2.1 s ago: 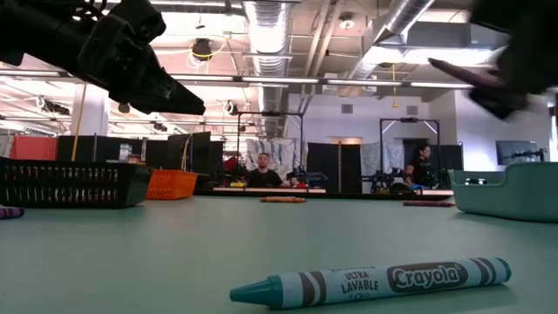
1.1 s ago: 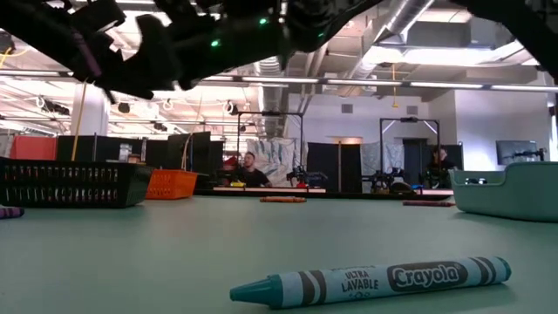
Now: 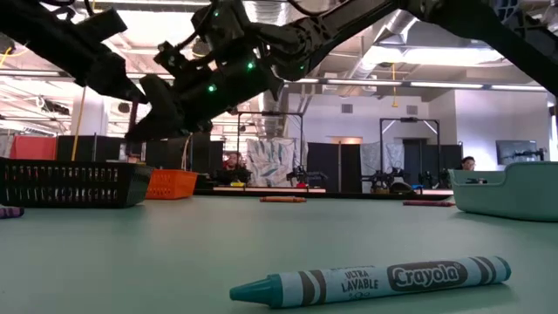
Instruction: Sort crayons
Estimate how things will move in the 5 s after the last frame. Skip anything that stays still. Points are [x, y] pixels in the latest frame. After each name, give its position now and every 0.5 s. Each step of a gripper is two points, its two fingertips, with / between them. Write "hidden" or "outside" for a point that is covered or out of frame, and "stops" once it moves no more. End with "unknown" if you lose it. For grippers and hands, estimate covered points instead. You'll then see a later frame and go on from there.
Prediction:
teal crayon: hidden hidden hidden hidden hidden hidden hidden hidden [290, 181] [349, 117] [456, 133]
robot's left gripper: [146, 93]/[150, 97] [148, 103]/[151, 106] [146, 116]/[148, 117] [144, 127]/[146, 129] stops
robot's right gripper: [130, 135]/[132, 136] [145, 146]/[154, 147] [255, 127]/[258, 130] [289, 172]/[293, 173] [300, 194]/[302, 194] [300, 198]/[301, 197] [302, 203]/[302, 202] [305, 204]/[305, 204] [305, 181]/[305, 181] [368, 117]/[367, 117] [486, 128]/[486, 128]

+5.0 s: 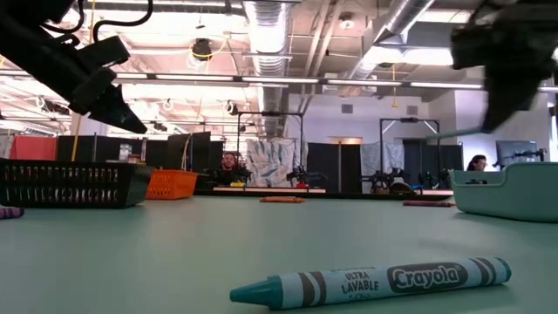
purple crayon: [426, 203] [426, 203] [426, 203] [426, 203] [426, 203] [426, 203] [426, 203] [423, 201] [421, 198] [394, 176] [332, 130]
robot's left gripper: [144, 128]/[146, 129] [143, 129]/[146, 130] [143, 130]/[146, 130] [143, 130]/[145, 130] [143, 130]/[146, 130] [143, 132]/[144, 131] [140, 135]/[141, 135] [140, 135]/[141, 135] [140, 135]/[141, 135] [140, 135]/[141, 135] [142, 140]/[144, 139]
robot's right gripper: [486, 128]/[486, 128] [529, 133]/[530, 133] [529, 160]/[532, 160] [527, 170]/[539, 169] [433, 129]/[441, 132] [397, 168]/[400, 168] [419, 209]/[419, 206] [419, 212]/[419, 212] [417, 212]/[417, 212] [384, 175]/[384, 175] [315, 127]/[315, 127]

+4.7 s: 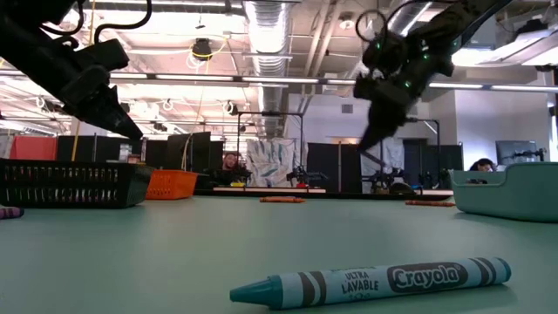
purple crayon: [369, 155] [307, 114] [247, 75] [199, 47] [181, 29] [184, 41] [181, 48] [173, 68] [133, 114] [99, 152] hidden
robot's left gripper: [140, 135]/[142, 134] [151, 144]/[152, 142] [162, 115]/[157, 107] [166, 79]/[156, 67] [179, 59]/[166, 46] [200, 52]/[188, 40] [197, 57]/[197, 56] [185, 85]/[185, 84] [110, 153]/[110, 153] [83, 169]/[81, 169] [94, 145]/[84, 144]
robot's right gripper: [358, 151]/[358, 151] [293, 113]/[293, 113] [242, 59]/[242, 59] [194, 36]/[194, 36] [181, 17]/[181, 17] [183, 29]/[183, 29] [183, 29]/[183, 29] [200, 44]/[204, 55] [252, 67]/[253, 77] [251, 66]/[251, 75] [265, 77]/[264, 86]

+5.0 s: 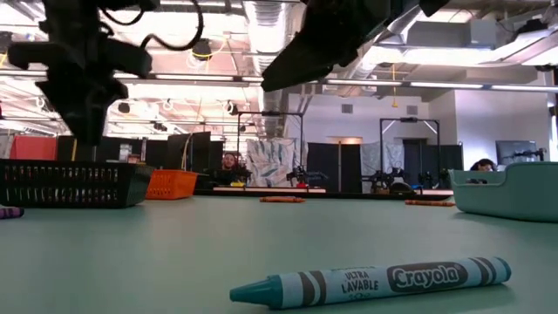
orange crayon: [430, 203] [430, 203] [430, 203] [430, 203] [430, 203] [430, 203] [397, 188] [354, 158] [309, 88] [265, 55] [242, 42]
robot's left gripper: [94, 145]/[84, 144] [199, 87]/[188, 85] [163, 49]/[153, 40] [158, 52]/[148, 41] [155, 67]/[145, 58] [154, 65]/[144, 55] [154, 66]/[144, 55] [154, 68]/[144, 57] [165, 68]/[157, 57] [193, 82]/[187, 70] [237, 81]/[233, 71]
robot's right gripper: [265, 77]/[264, 86] [325, 24]/[310, 37] [336, 53]/[333, 59] [357, 144]/[363, 147] [403, 182]/[410, 182] [419, 208]/[425, 205] [418, 205]/[418, 205] [342, 155]/[343, 155] [301, 73]/[301, 73] [257, 44]/[257, 44] [238, 26]/[238, 27]

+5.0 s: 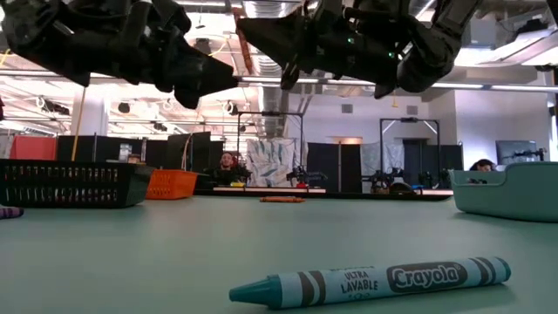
orange crayon: [242, 42] [243, 49] [244, 47] [241, 60] [211, 90] [165, 137] [156, 165] hidden hidden hidden hidden
robot's left gripper: [237, 81]/[233, 71] [245, 68]/[240, 57] [255, 55]/[252, 44] [254, 57]/[254, 56] [223, 102]/[223, 101] [161, 153]/[161, 153] [150, 171]/[152, 171] [150, 151]/[155, 151] [174, 107]/[177, 105] [171, 99]/[172, 95] [164, 102]/[165, 98]
robot's right gripper: [238, 26]/[238, 27] [239, 35]/[239, 35] [240, 34]/[240, 34] [240, 35]/[240, 35] [247, 65]/[250, 77] [258, 64]/[260, 80] [258, 65]/[260, 82] [268, 105]/[275, 115] [291, 181]/[296, 180] [288, 196]/[291, 196] [300, 198]/[301, 197]

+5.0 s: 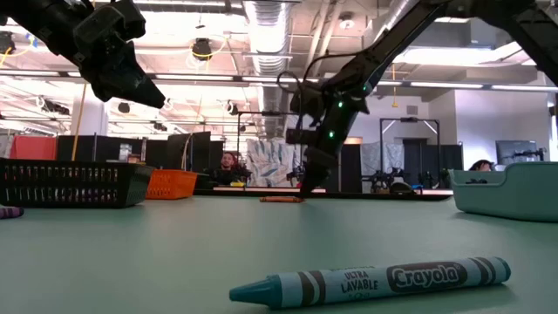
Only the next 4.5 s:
dark crayon: hidden hidden hidden hidden hidden hidden [309, 130] [248, 48] [204, 7] [172, 2]
robot's left gripper: [164, 102]/[165, 98] [165, 102]/[166, 98] [167, 100]/[169, 98] [167, 102]/[168, 99] [167, 102]/[168, 99] [166, 102]/[167, 99] [165, 105]/[163, 99] [140, 17]/[126, 5] [174, 24]/[162, 15] [172, 25]/[158, 15]
robot's right gripper: [300, 198]/[301, 197] [293, 180]/[296, 178] [289, 197]/[290, 196] [300, 202]/[302, 202] [301, 206]/[301, 205] [314, 204]/[314, 204] [326, 137]/[326, 137] [268, 36]/[268, 36] [181, 24]/[181, 24] [179, 18]/[179, 18]

